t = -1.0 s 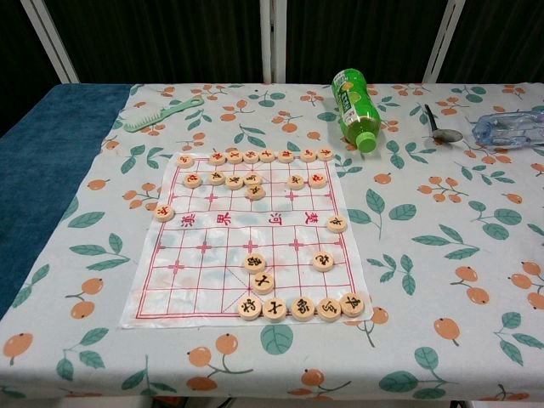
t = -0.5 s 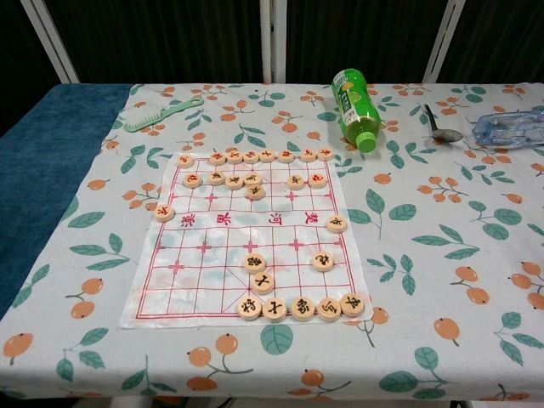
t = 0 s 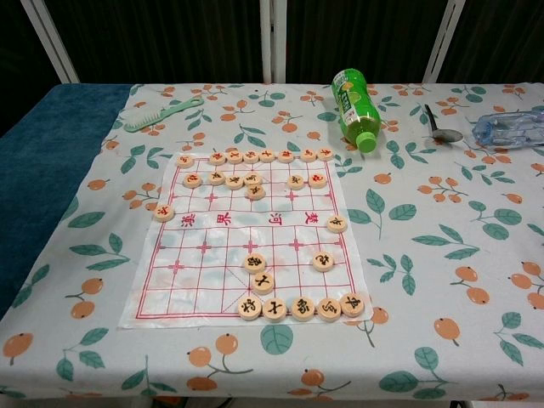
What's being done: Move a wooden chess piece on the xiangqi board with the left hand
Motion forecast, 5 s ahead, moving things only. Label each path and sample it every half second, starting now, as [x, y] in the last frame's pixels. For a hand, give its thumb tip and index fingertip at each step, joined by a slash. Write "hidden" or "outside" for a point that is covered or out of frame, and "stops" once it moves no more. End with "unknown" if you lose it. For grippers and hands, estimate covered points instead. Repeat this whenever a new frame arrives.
round wooden xiangqi piece with black character: [296, 182] [296, 182] [296, 182] [296, 182] [296, 182] [296, 182] [295, 182] [294, 180] [302, 168] [320, 171] [321, 177]
left robot hand: outside [148, 156]/[186, 72] [237, 174]/[265, 112] [272, 196]/[290, 153] [284, 193]/[295, 163] [291, 194]/[301, 169] [293, 192]/[301, 174] [295, 187]/[299, 172] [304, 176]/[307, 160] [321, 178]/[325, 164] [322, 183]/[327, 170]

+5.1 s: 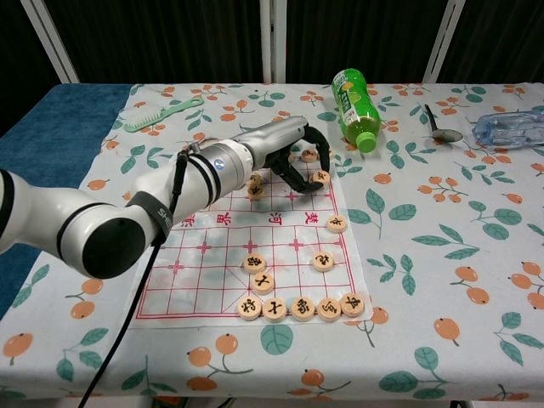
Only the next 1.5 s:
left robot hand: [322, 184]/[326, 171] [319, 183]/[323, 169] [318, 181]/[325, 166] [309, 158]/[321, 131]

